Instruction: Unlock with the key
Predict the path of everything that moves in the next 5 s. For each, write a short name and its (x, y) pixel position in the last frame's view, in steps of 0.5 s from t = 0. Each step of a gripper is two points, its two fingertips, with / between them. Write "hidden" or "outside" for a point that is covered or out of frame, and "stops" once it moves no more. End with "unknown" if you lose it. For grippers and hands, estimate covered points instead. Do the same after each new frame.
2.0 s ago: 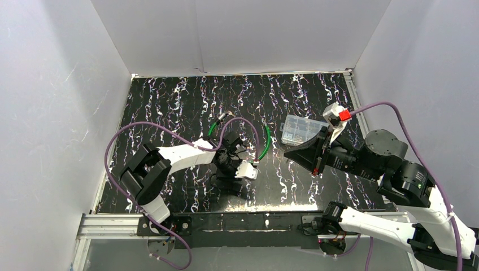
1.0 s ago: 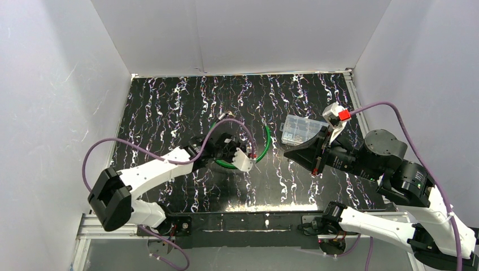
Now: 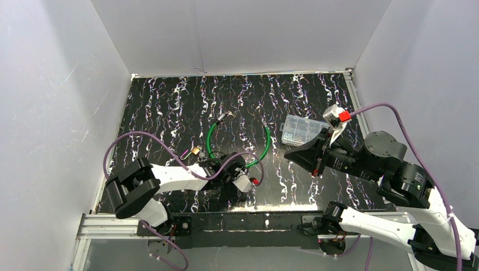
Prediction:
black cable padlock: (219, 162) (219, 166) (219, 170) (220, 167) hidden hidden (229, 139) (228, 135) (231, 125) (232, 120) (233, 119)
small silver key: (282, 155) (283, 156) (283, 157) (281, 160) (278, 164) (278, 165) (268, 162) (263, 167) (260, 164) (263, 161) (262, 159)
green cable lock: (239, 141) (240, 145) (240, 149) stops
left gripper: (229, 157)/(237, 162) (228, 163)/(236, 167) (228, 169)/(235, 173) (230, 167)/(237, 171) (228, 153)/(234, 158) (228, 149)/(233, 153) (226, 139)/(231, 142) (223, 131)/(227, 135) (225, 122)/(229, 126) (224, 116)/(229, 120) (225, 115)/(229, 118)
right gripper: (284, 154)/(284, 156) (285, 155)/(285, 158) (286, 157)/(286, 159) (284, 158)/(284, 161) (280, 163)/(280, 165) (280, 163)/(280, 166) (270, 160)/(270, 163) (265, 165)/(265, 167) (262, 163)/(263, 166) (264, 161)/(265, 164) (264, 158)/(265, 161)

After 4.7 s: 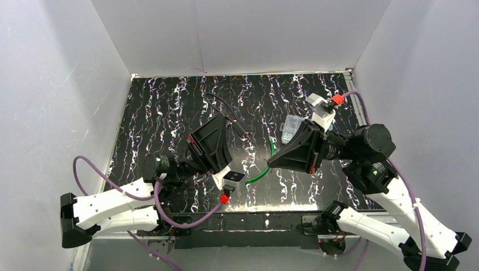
black cable padlock: (231, 119) (235, 118) (227, 129) (218, 141) (216, 161) (223, 176) (226, 178) (222, 178) (219, 166) (222, 158) (225, 155)
small silver key: (266, 161) (259, 157) (261, 151) (262, 144) (264, 147) (262, 152) (263, 151) (264, 150) (268, 147) (271, 147) (275, 152)
left gripper: (222, 115)/(227, 118) (227, 115)/(231, 118) (219, 126)/(223, 129) (210, 137)/(214, 140) (209, 156)/(212, 160) (222, 172)/(225, 176) (225, 174)/(227, 178) (220, 173)/(223, 179) (213, 163)/(219, 166) (213, 156)/(220, 158) (215, 153)/(221, 155)
right gripper: (267, 161)/(268, 165) (261, 156)/(262, 159) (263, 150)/(263, 153) (264, 144)/(265, 146) (266, 147)/(267, 149) (264, 152)/(264, 154) (264, 150)/(264, 153) (265, 149)/(265, 152) (269, 147)/(269, 149) (272, 146)/(272, 149) (277, 151)/(277, 153)

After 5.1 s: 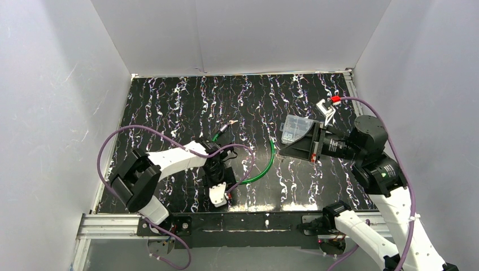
black cable padlock: (225, 155) (227, 155) (227, 156) (226, 156) (228, 133) (193, 122) (193, 125) (195, 125) (197, 120) stops
small silver key: (277, 153) (280, 156) (280, 156) (281, 156) (282, 154) (265, 152) (243, 143) (225, 136) (220, 134) stops
left gripper: (215, 153)/(222, 155) (218, 153)/(224, 155) (217, 153)/(223, 155) (217, 152)/(223, 154) (231, 128)/(238, 132) (206, 116)/(204, 124) (207, 121)/(205, 128) (208, 122)/(206, 129) (209, 118)/(207, 125) stops
right gripper: (278, 152)/(278, 154) (282, 154)/(282, 156) (282, 154)/(282, 156) (282, 154)/(282, 156) (284, 153)/(284, 155) (267, 151)/(267, 154) (245, 142)/(245, 145) (228, 135)/(228, 138) (223, 134)/(223, 137) stops

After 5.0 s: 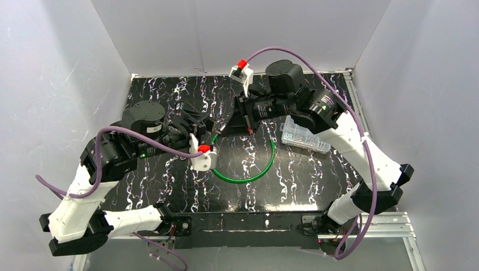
small silver key: (218, 133) (217, 133) (217, 131) (216, 128) (216, 126) (217, 126) (218, 125) (218, 126) (221, 124) stops
right gripper: (220, 133)/(221, 135) (219, 132)/(220, 135) (219, 130)/(219, 133) (217, 128)/(218, 130) (217, 125)/(218, 128) (218, 125)/(219, 128) (218, 124)/(219, 127) (218, 125)/(219, 128) (221, 123)/(222, 126) stops

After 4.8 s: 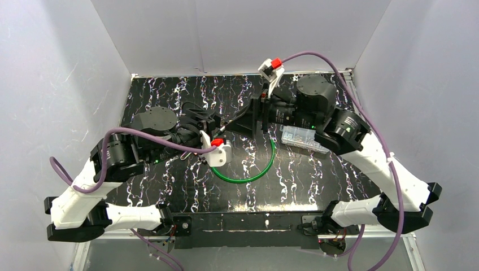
black cable padlock: (203, 117) (203, 118) (202, 118) (202, 122) (201, 126) (201, 129) (200, 130) (200, 129) (199, 128) (195, 128) (193, 130)
small silver key: (222, 124) (221, 124) (221, 125) (223, 128) (225, 132) (227, 135) (227, 135) (226, 133) (225, 132) (221, 133) (219, 135)
left gripper: (216, 112)/(214, 121) (216, 114)/(214, 121) (218, 112)/(215, 121) (218, 116)/(215, 123) (219, 119)/(216, 126) (219, 123)/(216, 130) (219, 122)/(216, 130) (218, 121)/(216, 129) (218, 120)/(215, 128) (214, 120)/(211, 127) (213, 121)/(210, 129)
right gripper: (225, 121)/(226, 129) (217, 122)/(218, 126) (217, 125)/(218, 128) (225, 125)/(225, 129) (233, 125)/(233, 131) (242, 124)/(241, 132) (238, 128)/(237, 134) (230, 132)/(230, 135) (228, 131)/(228, 134) (223, 131)/(223, 134) (220, 133)/(220, 136)

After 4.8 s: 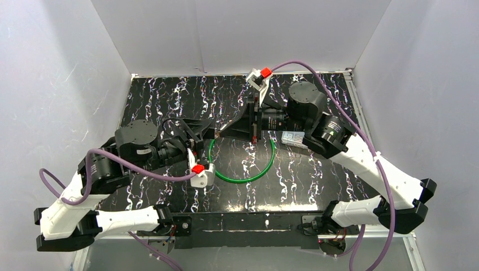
black cable padlock: (192, 130) (195, 130) (198, 131) (202, 132) (203, 132) (204, 131) (205, 130) (210, 120) (213, 111) (213, 110) (210, 114)
small silver key: (218, 134) (220, 136) (223, 137) (226, 139) (226, 139) (226, 138) (227, 138) (231, 131) (235, 127) (234, 125) (233, 131)
left gripper: (213, 121)/(209, 129) (215, 122)/(212, 130) (217, 124)/(215, 131) (220, 126)/(217, 132) (221, 126)/(219, 132) (222, 125)/(221, 131) (224, 125)/(222, 130) (229, 116)/(229, 121) (232, 111)/(233, 115) (231, 110)/(232, 114) (226, 115)/(228, 119)
right gripper: (219, 133)/(219, 135) (222, 134)/(222, 138) (225, 136)/(225, 140) (227, 138)/(227, 142) (227, 138)/(227, 142) (227, 138)/(227, 141) (227, 137)/(227, 140) (232, 130)/(232, 133) (237, 126)/(237, 129) (236, 123)/(237, 126) (243, 106)/(244, 109)

